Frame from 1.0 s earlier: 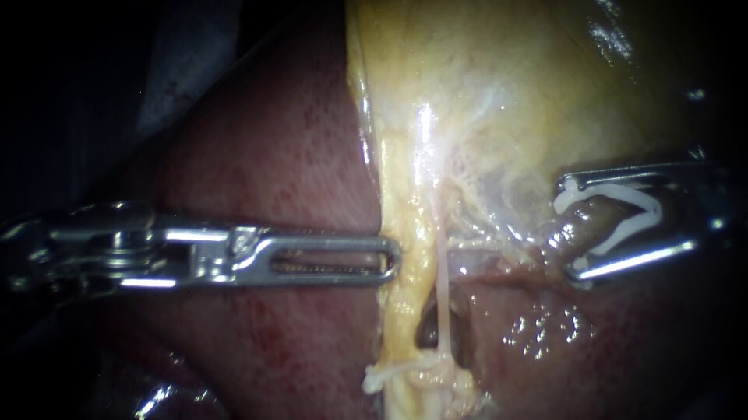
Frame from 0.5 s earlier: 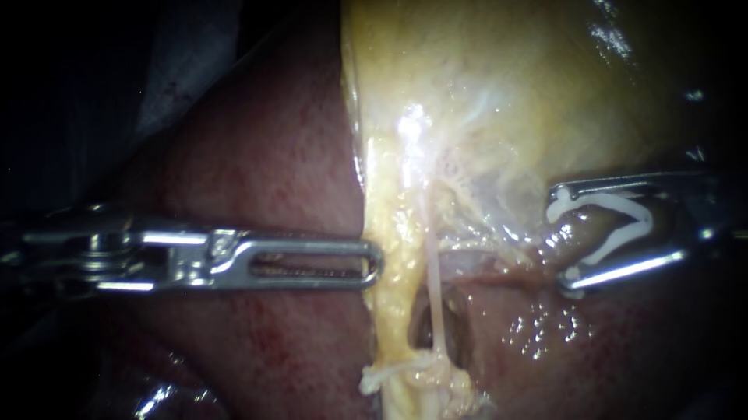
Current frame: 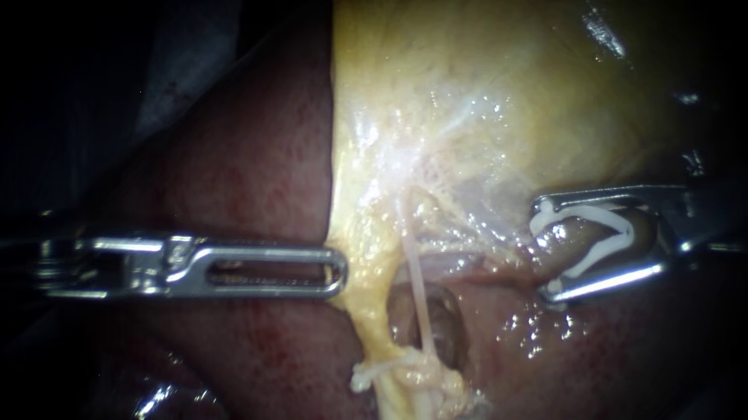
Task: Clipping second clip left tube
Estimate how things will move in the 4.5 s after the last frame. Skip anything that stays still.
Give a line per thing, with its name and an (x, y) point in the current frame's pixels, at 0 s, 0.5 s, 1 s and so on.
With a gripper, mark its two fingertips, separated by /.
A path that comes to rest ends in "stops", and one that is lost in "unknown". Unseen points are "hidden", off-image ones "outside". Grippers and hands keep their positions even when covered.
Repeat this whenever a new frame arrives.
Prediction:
white surgical clip: (583, 244) (522, 285) (432, 348) (415, 341) (400, 343) (396, 343) (376, 342) (366, 351) (367, 355) (368, 358)
right gripper: (535, 202)/(545, 300) (476, 244)/(480, 341) (393, 308)/(390, 397) (379, 304)/(375, 386) (368, 317)/(352, 388) (368, 313)/(349, 388) (347, 315)/(336, 386) (334, 329)/(331, 387) (335, 342)/(333, 376) (335, 354)/(335, 366)

